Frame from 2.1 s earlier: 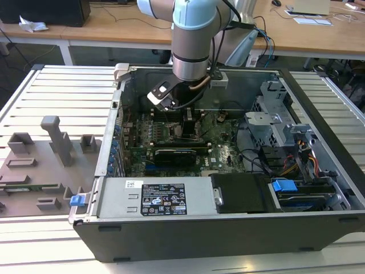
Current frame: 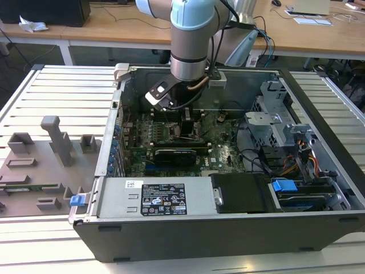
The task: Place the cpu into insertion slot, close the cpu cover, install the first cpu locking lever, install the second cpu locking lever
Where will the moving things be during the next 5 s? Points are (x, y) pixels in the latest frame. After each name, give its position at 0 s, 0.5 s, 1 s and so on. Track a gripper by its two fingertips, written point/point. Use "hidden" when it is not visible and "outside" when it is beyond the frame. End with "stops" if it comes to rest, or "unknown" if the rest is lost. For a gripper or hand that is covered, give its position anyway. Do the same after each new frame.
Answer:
gripper: (183, 139)/(181, 126) (183, 139)/(181, 125) (182, 138)/(180, 125) (182, 136)/(181, 123) (183, 133)/(182, 126) (182, 131)/(182, 130) (182, 132)/(182, 131) (182, 132)/(182, 132) (186, 129)/(186, 129) (187, 122)/(187, 122) (188, 115)/(188, 115)

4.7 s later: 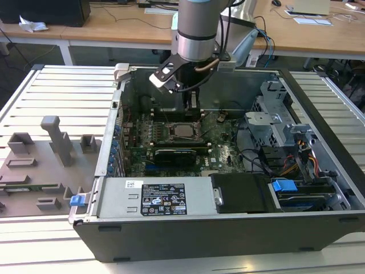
gripper: (187, 119)/(187, 119) (188, 113)/(188, 113) (189, 108)/(189, 108) (189, 107)/(189, 107) (190, 107)/(190, 107) (197, 107)/(197, 107) (206, 107)/(206, 107) (213, 107)/(213, 107) (219, 107)/(219, 107) (224, 107)/(223, 107) (227, 107)/(227, 107)

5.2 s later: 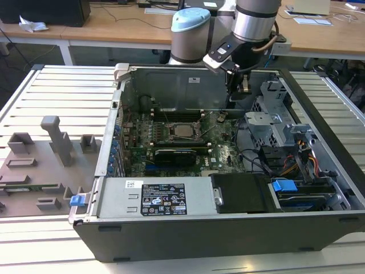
gripper: (229, 107)/(229, 107) (234, 107)/(234, 107) (238, 107)/(238, 107) (241, 107)/(241, 107) (239, 108)/(239, 107) (237, 109)/(237, 109) (237, 110)/(237, 110) (236, 114)/(236, 113) (230, 118)/(230, 118) (224, 120)/(224, 120) (219, 120)/(219, 120)

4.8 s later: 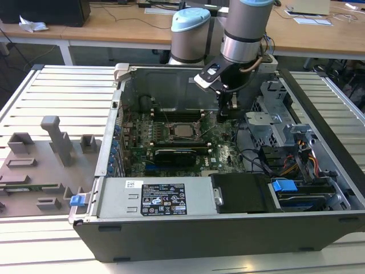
metal CPU socket cover: (205, 124) (204, 124) (201, 123) (199, 123) (198, 122) (197, 122) (196, 122) (186, 129) (184, 130) stops
gripper: (220, 120)/(220, 120) (216, 120)/(216, 120) (210, 120)/(210, 120) (208, 121)/(208, 120) (206, 121)/(206, 120) (205, 121)/(205, 121) (203, 121)/(203, 121) (202, 121)/(202, 121) (196, 124)/(196, 124) (183, 128)/(183, 128) (175, 130)/(175, 130)

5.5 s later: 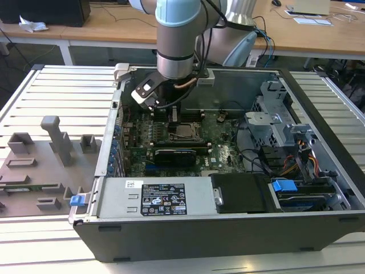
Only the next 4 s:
gripper: (171, 131)/(171, 131) (171, 132)/(171, 132) (172, 131)/(172, 131) (182, 131)/(182, 131) (183, 127)/(183, 127) (183, 124)/(183, 124) (184, 120)/(184, 120) (184, 114)/(184, 114) (184, 113)/(184, 113)

